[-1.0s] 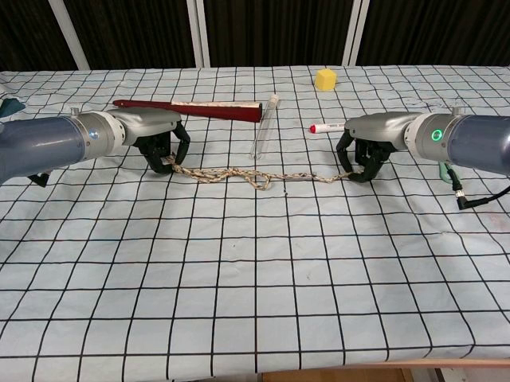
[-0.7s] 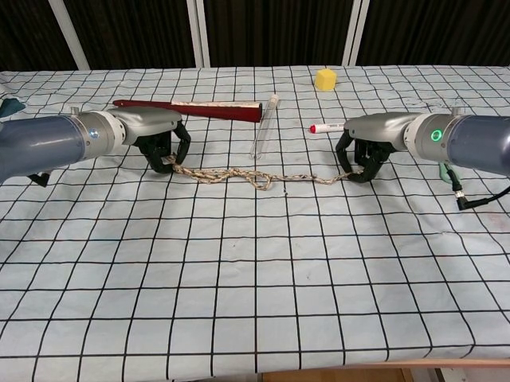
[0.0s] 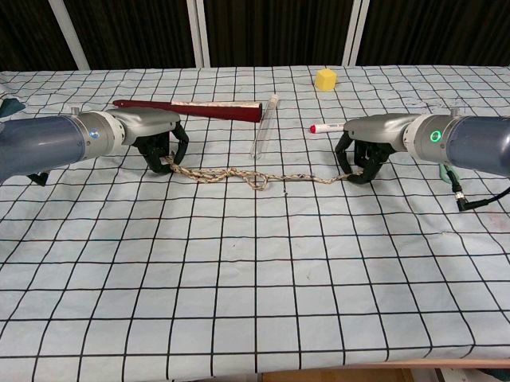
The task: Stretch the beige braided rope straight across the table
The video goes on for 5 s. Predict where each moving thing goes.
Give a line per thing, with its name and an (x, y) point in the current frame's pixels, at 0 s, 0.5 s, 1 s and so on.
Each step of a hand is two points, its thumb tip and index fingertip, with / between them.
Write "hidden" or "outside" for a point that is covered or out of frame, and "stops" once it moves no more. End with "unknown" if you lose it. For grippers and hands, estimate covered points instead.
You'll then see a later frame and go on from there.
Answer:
beige braided rope: (246, 176) (245, 175) (250, 142) (287, 125) (305, 128) (306, 136) (305, 156) (304, 166) stops
left robot hand: (169, 169)/(176, 162) (169, 168)/(176, 162) (165, 142)/(168, 137) (127, 125)/(131, 120) (106, 127)/(110, 122) (100, 138)/(104, 133) (101, 152)/(111, 140) (106, 146)/(129, 110) outside outside outside
right robot hand: (349, 177)/(348, 172) (349, 174)/(348, 169) (377, 141)/(375, 135) (444, 124)/(442, 118) outside outside outside outside outside outside outside

